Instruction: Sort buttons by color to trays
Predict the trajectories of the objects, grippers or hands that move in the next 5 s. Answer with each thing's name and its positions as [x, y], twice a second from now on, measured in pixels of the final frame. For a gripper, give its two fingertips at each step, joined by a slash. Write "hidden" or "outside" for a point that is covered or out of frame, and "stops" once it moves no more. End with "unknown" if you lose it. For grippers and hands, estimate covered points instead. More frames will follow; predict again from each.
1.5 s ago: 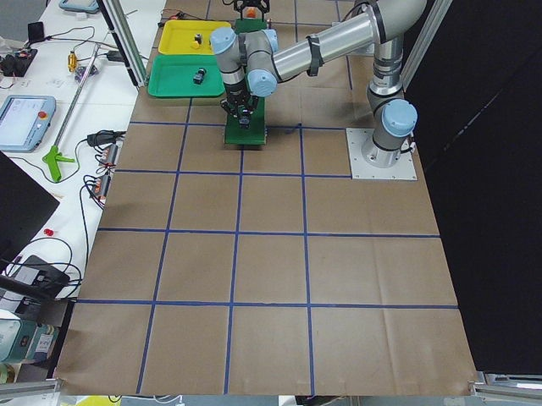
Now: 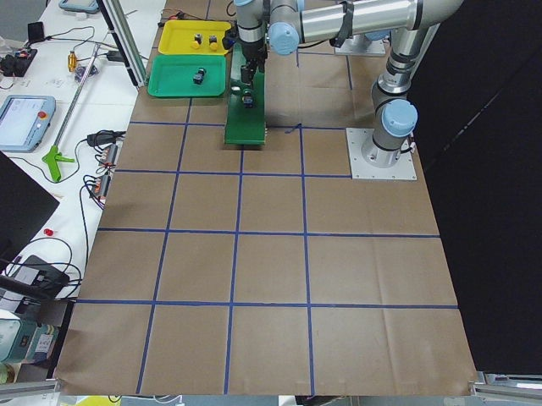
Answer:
green-capped black button: [248, 99] [248, 90] [249, 83] [249, 76] [249, 69] [250, 61] [246, 49] [239, 34] [232, 20] [198, 26] [187, 62]
robot's left gripper: [251, 90]/[261, 75] [258, 72]/[262, 55] [259, 63]/[263, 46] [258, 66]/[261, 50] stops
robot's right gripper: [267, 33]/[247, 33] [263, 38]/[243, 36] [256, 54]/[236, 51] [257, 68]/[238, 64] [258, 69]/[239, 67] [258, 63]/[241, 61] [255, 54]/[243, 52] [248, 42]/[242, 41] [233, 22]/[226, 20] [201, 28]/[194, 25] [187, 56]/[180, 54]

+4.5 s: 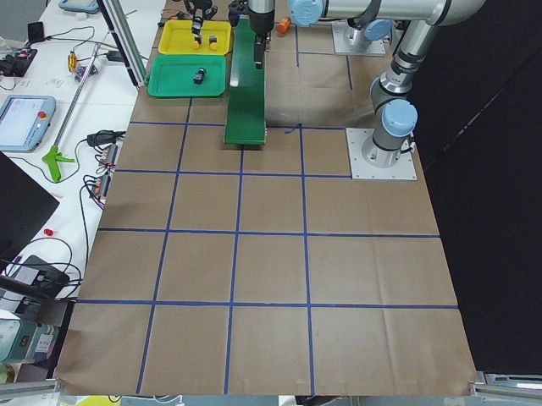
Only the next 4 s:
green-capped black button: [196, 26] [186, 63] [183, 75] stops
robot's right gripper: [200, 29]/[193, 26] [187, 57]/[180, 55] [202, 51]/[183, 46] [223, 26]/[208, 18] [245, 5]/outside outside outside stops

